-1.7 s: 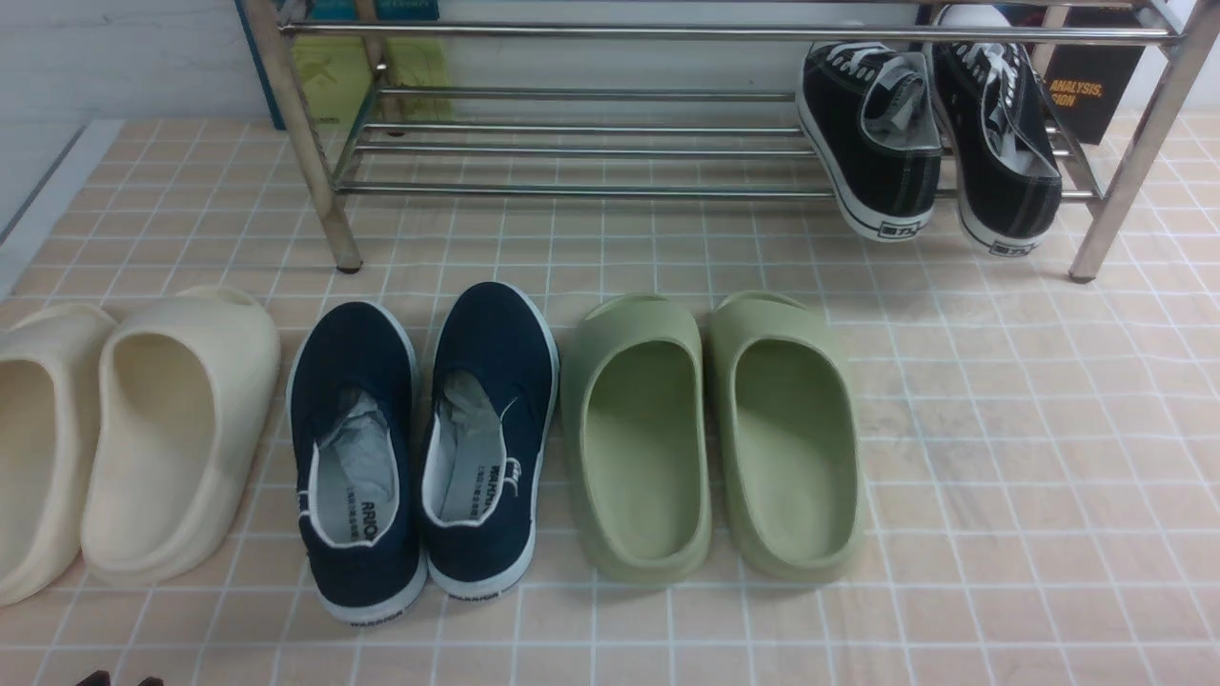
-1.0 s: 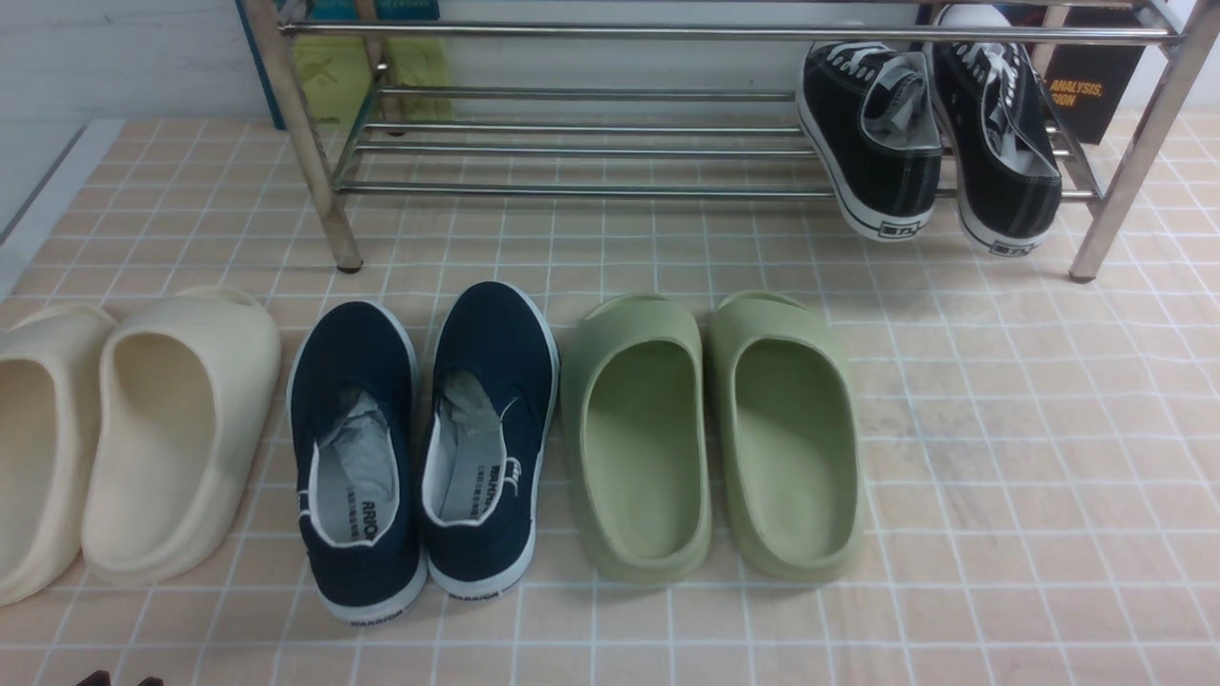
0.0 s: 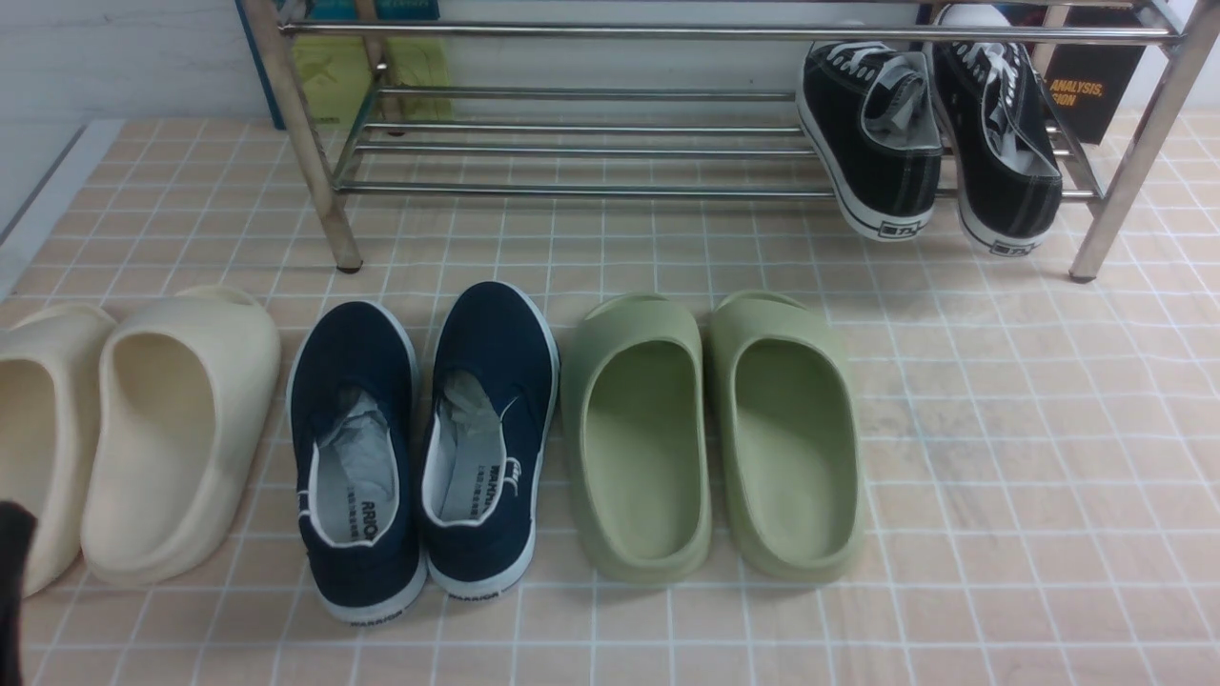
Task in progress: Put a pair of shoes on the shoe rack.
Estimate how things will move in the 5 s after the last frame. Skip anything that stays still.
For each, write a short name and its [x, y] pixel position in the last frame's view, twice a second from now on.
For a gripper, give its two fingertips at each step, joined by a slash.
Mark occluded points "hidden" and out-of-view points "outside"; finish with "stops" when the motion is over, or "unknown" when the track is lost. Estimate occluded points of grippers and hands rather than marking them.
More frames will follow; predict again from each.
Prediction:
navy canvas shoe: [356, 461] [356, 461] [356, 461] [356, 455] [358, 404] [389, 235] [442, 184] [465, 179] stops
robot's left gripper: outside/[21, 501] outside [165, 292]/[165, 291] [322, 474]/[384, 464] [332, 442]/[340, 442] [366, 253]/[373, 253] [428, 187]/[437, 185] [432, 174]/[474, 167] [420, 57]/[424, 56] [586, 73]/[586, 74] [532, 318]/[532, 318]

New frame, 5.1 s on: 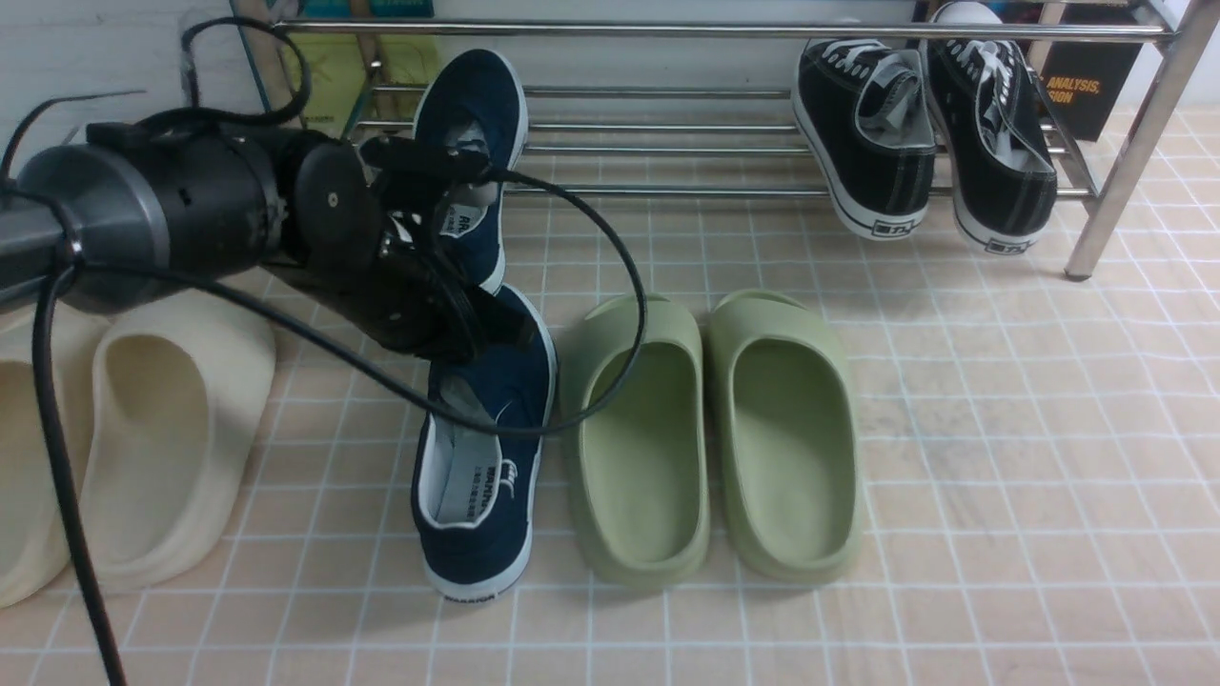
navy canvas shoe: [465, 179] [449, 139] [437, 109] [437, 120] [440, 118] stops
navy canvas shoe: [486, 440] [486, 440] [486, 440] [486, 440] [486, 440] [486, 440] [486, 440] [486, 440] [489, 375] [546, 247] [570, 149]
robot's left gripper: [512, 324]/[513, 324] [498, 214]/[500, 215] [436, 112]/[439, 112] [404, 153]/[407, 153] [427, 198]/[430, 198] [461, 146]/[466, 146] [427, 86]/[434, 88] [450, 390]/[492, 396] [481, 423]/[485, 423] [548, 186]/[551, 187] [586, 117]/[591, 117]

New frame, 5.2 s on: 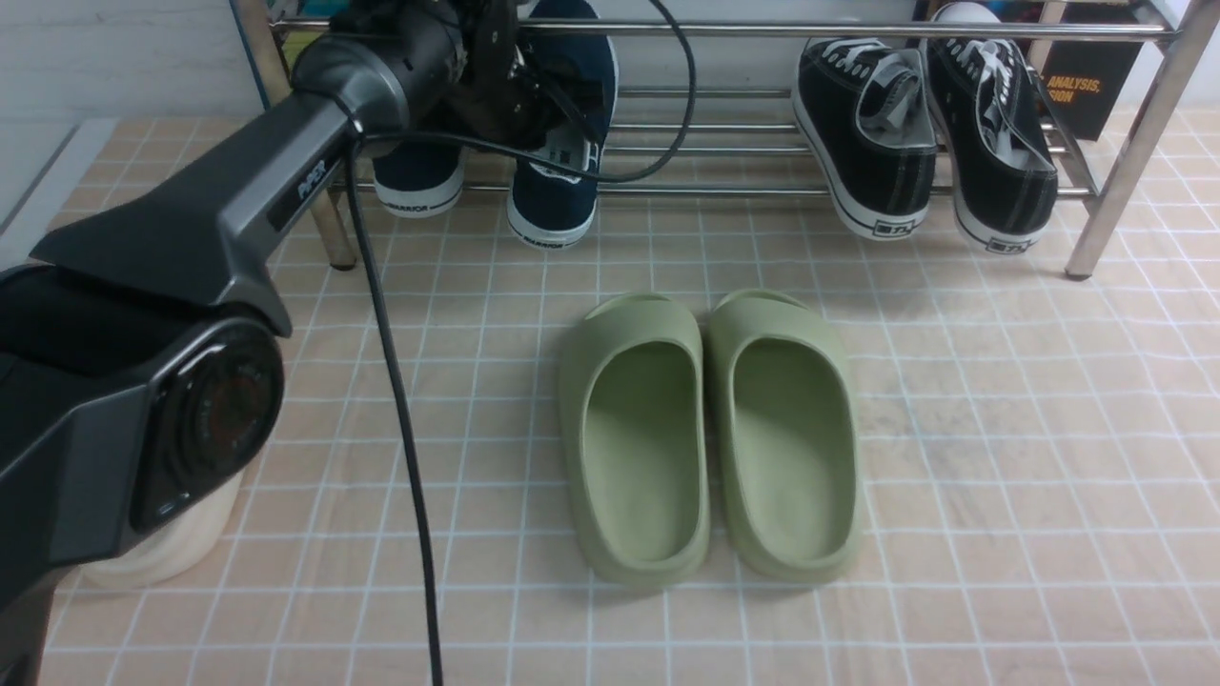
robot's left gripper: [575, 117]/[581, 117] [549, 114]/[590, 112] [503, 64]/[523, 66] [613, 196]/[614, 196] [580, 157]/[582, 157] [554, 71]/[556, 72] outside [242, 41]/[250, 44] outside [130, 470]/[140, 474] [184, 683]/outside

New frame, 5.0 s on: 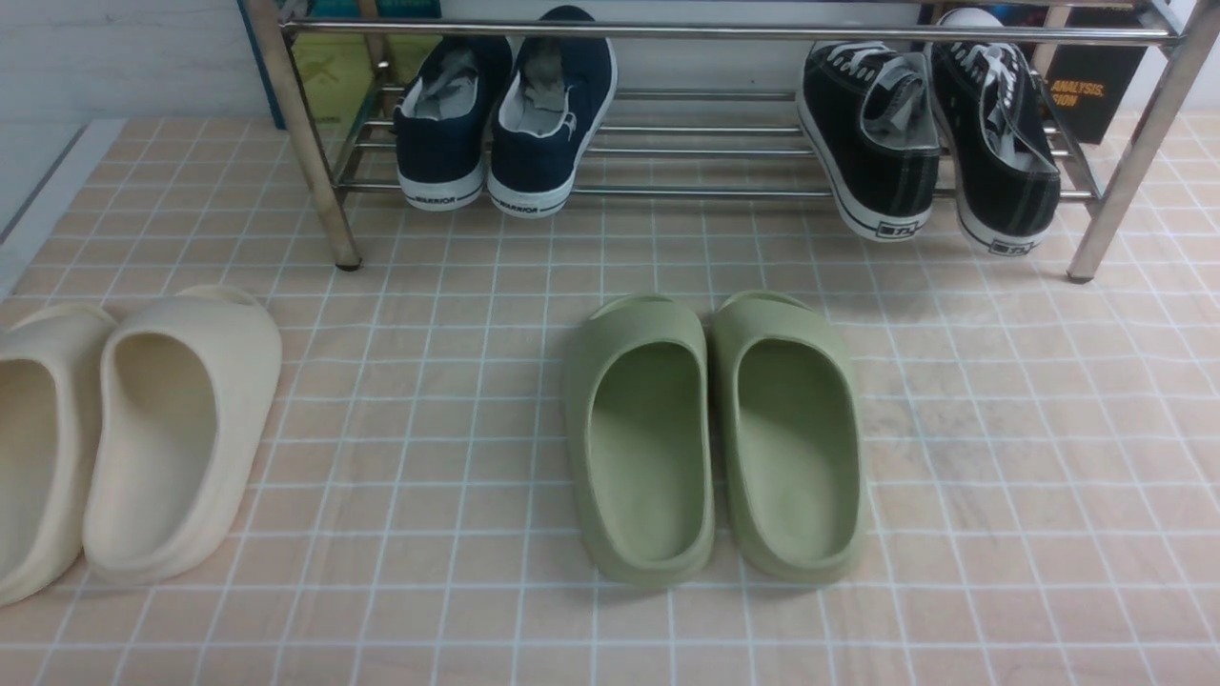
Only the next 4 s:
robot's left gripper: [184, 683]/outside [171, 668]/[183, 673] [79, 659]/[95, 659] [105, 663]/[108, 663] stops

